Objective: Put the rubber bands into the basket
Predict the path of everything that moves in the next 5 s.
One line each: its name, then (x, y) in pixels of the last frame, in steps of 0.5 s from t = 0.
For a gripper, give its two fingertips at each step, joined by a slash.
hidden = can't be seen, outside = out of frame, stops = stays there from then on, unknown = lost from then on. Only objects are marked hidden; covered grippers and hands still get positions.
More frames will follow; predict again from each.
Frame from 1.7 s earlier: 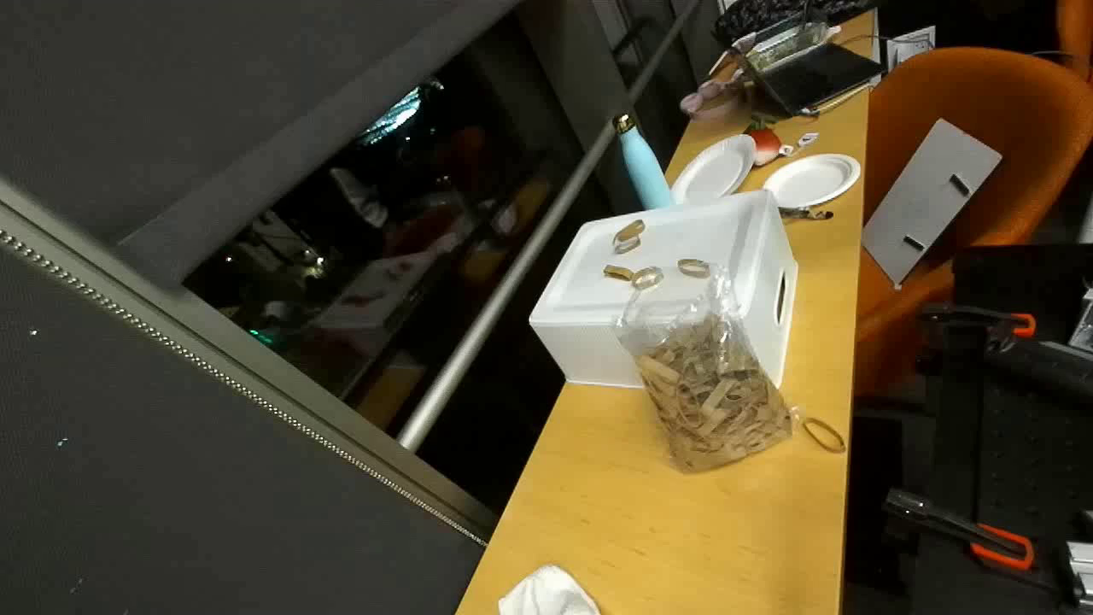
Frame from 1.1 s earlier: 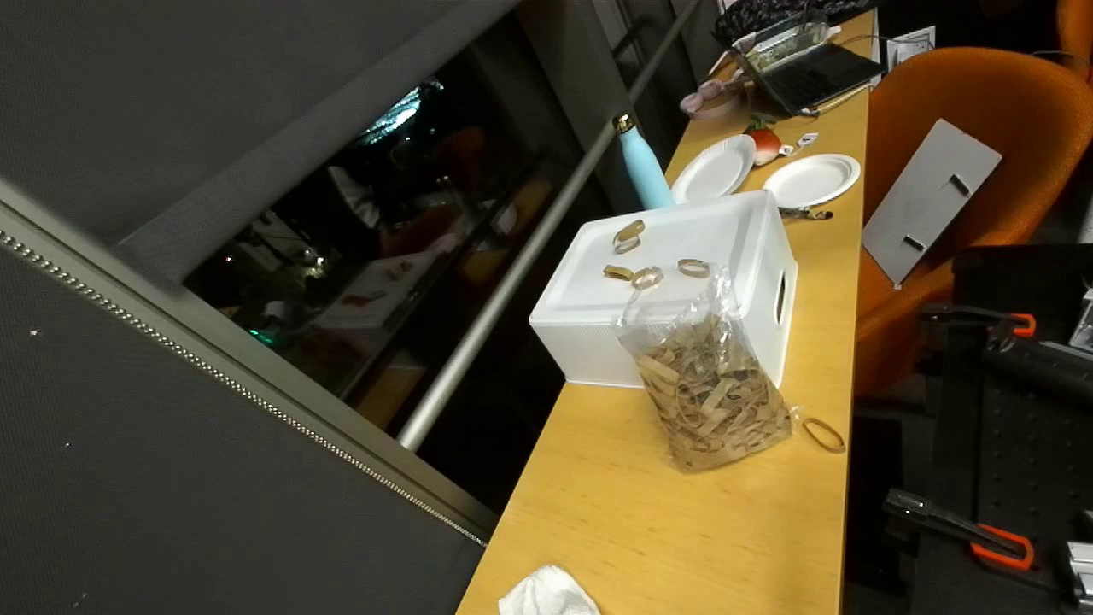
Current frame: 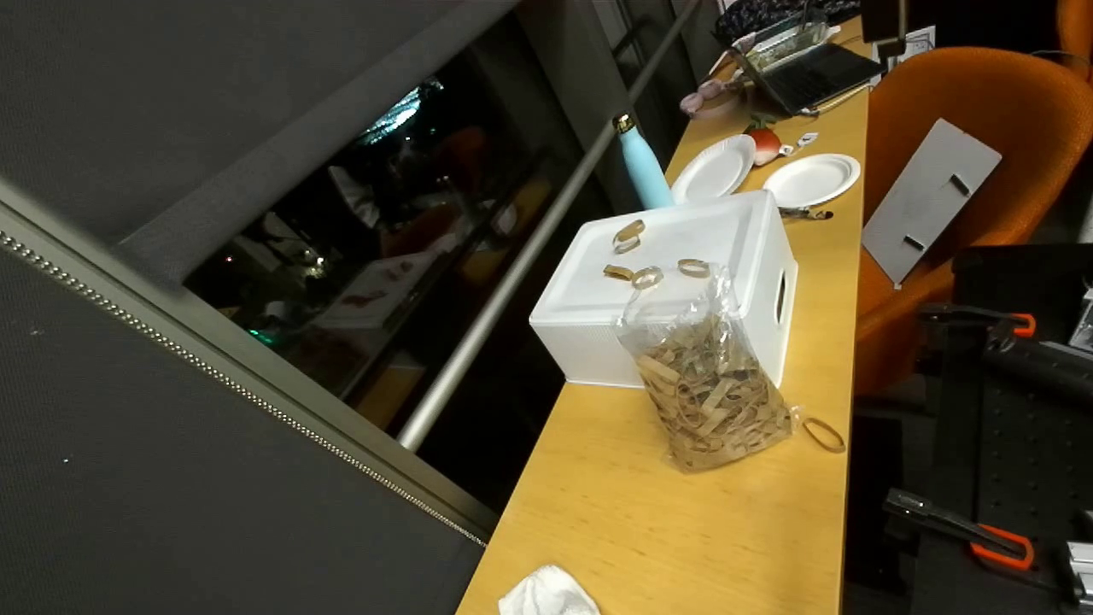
gripper: outside/(896, 51) outside/(847, 21) (751, 25)/(738, 66) (678, 86)/(669, 118) (656, 126)/(650, 153) (641, 164)/(640, 193) (626, 201)/(628, 229) (637, 216)/(639, 244) (639, 220)/(642, 248) (643, 230)/(644, 245) (636, 240)/(637, 241)

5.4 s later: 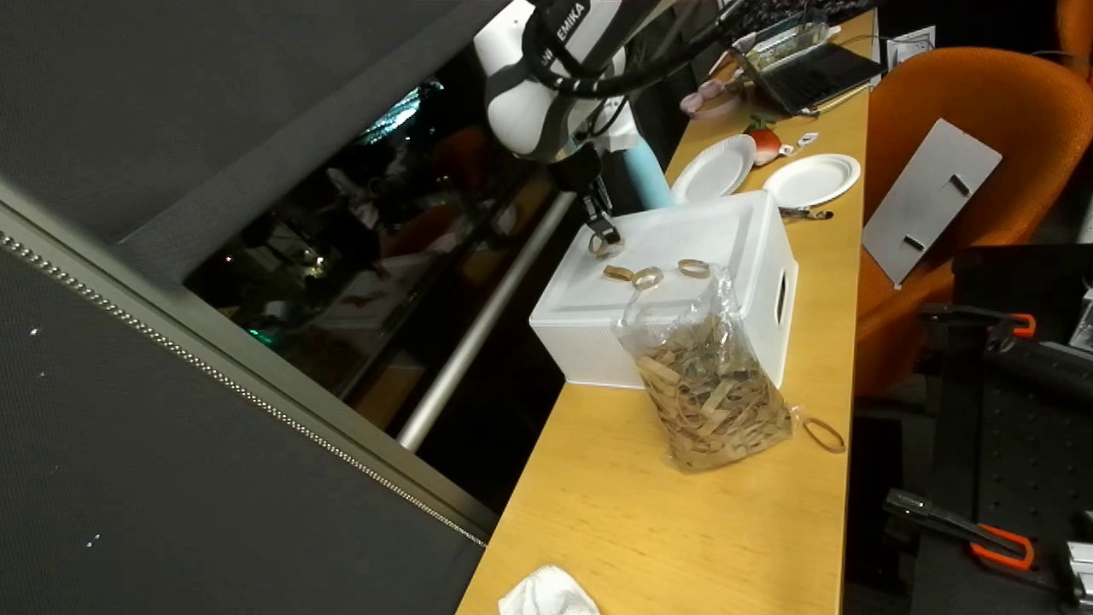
tan rubber band: (611, 246) (589, 230) (618, 239) (647, 268) (653, 279) (654, 289) hidden hidden hidden hidden hidden
tan rubber band: (601, 244) (580, 233) (601, 246) (628, 278) (634, 289) (634, 297) hidden hidden hidden hidden hidden
gripper: (614, 238)/(614, 239) (597, 225)/(597, 227) (621, 234)/(621, 236) (650, 263)/(651, 265) (653, 275)/(653, 277) (656, 282)/(659, 291) (650, 261)/(663, 303) (625, 209)/(643, 263) (629, 183)/(648, 223) (635, 203)/(653, 238) (639, 226)/(655, 258)

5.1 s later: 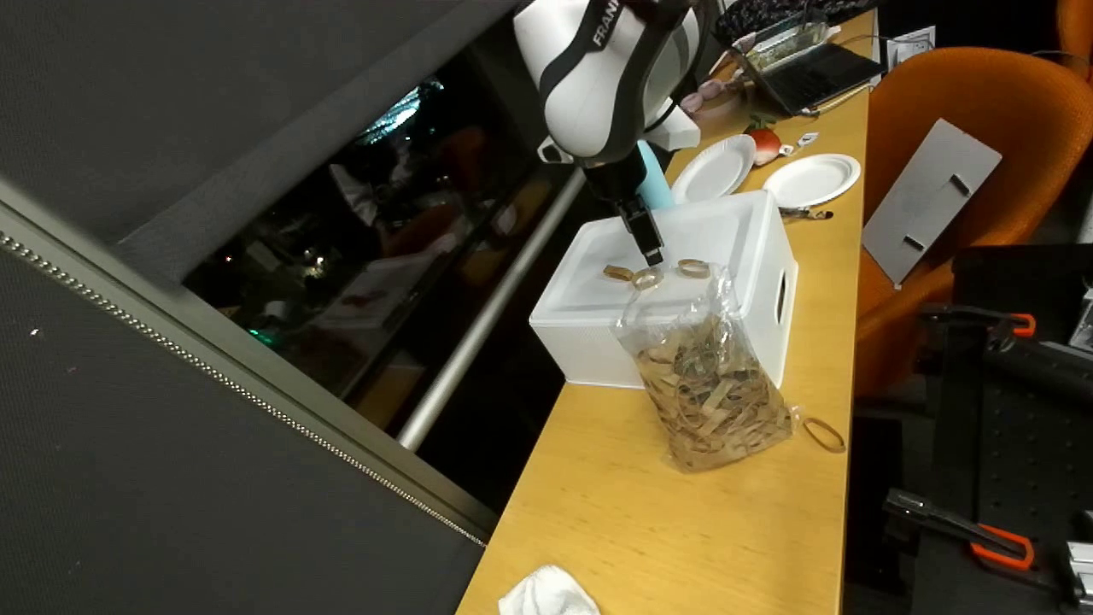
tan rubber band: (618, 273) (618, 273) (618, 273) (618, 273) (618, 273) (618, 273) (611, 268) (593, 261) (613, 275) (646, 287) (661, 292)
tan rubber band: (646, 277) (646, 277) (646, 277) (645, 277) (640, 280) (629, 277) (615, 273) (597, 267) (618, 282) (651, 294) (665, 314)
gripper: (639, 229)/(655, 261) (634, 242)/(651, 273) (629, 246)/(646, 275) (624, 250)/(640, 279) (624, 262)/(634, 279) (624, 271)/(625, 273) (614, 266)/(615, 267) (584, 253)/(585, 254) (609, 275)/(610, 276) (649, 285)/(650, 286) (658, 287)/(660, 291)

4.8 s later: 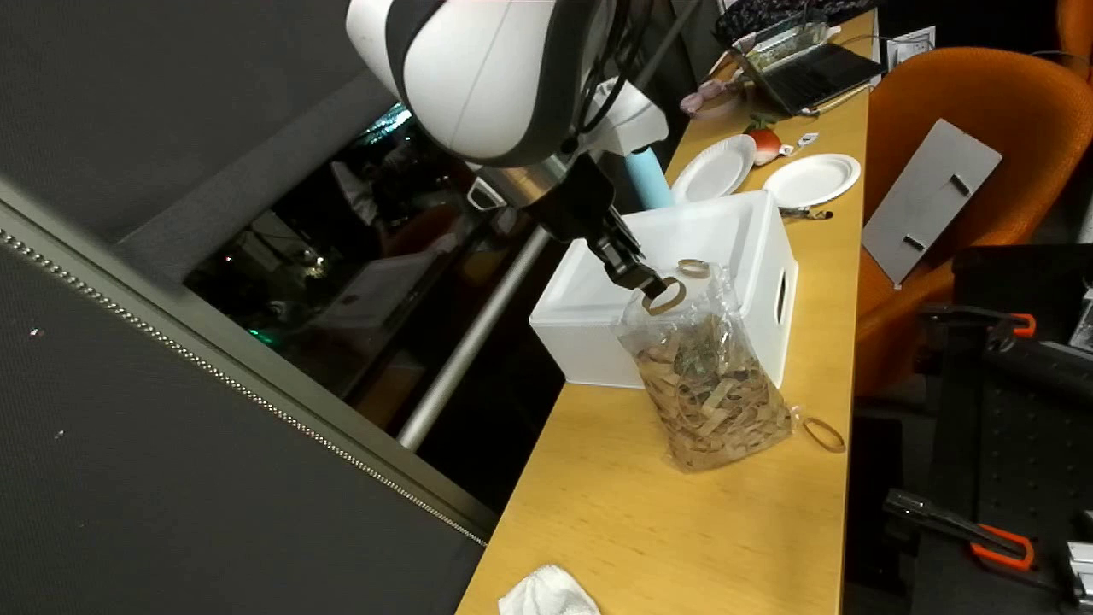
tan rubber band: (666, 299) (663, 333) stops
gripper: (656, 288)/(657, 289) (654, 278)/(664, 297) (640, 227)/(661, 270) (689, 165)/(710, 211) (695, 166)/(715, 211) (693, 199)/(711, 243) (689, 214)/(706, 257) (688, 224)/(705, 267) (687, 230)/(704, 272) (691, 241)/(702, 267) (698, 256)/(699, 257)

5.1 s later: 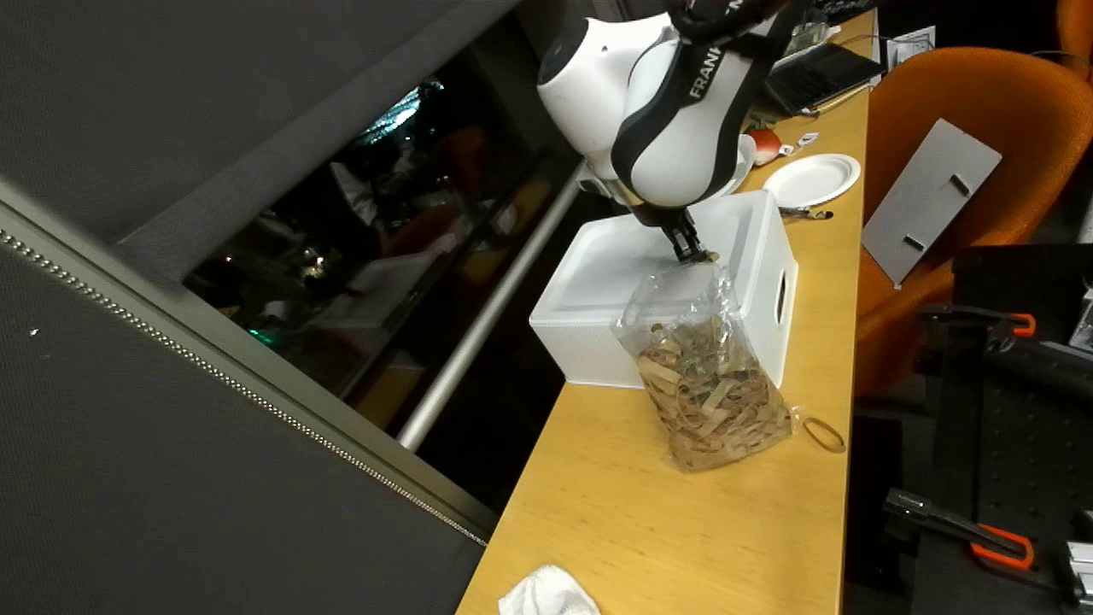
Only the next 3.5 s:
tan rubber band: (704, 258) (684, 246) (646, 242) (638, 269) (648, 281) (657, 293) (658, 323) (656, 323)
gripper: (698, 256)/(699, 257) (682, 245)/(682, 246) (628, 236)/(629, 237) (628, 275)/(628, 276) (636, 292)/(637, 293) (648, 296)/(648, 297) (636, 278)/(652, 307) (609, 237)/(634, 290)

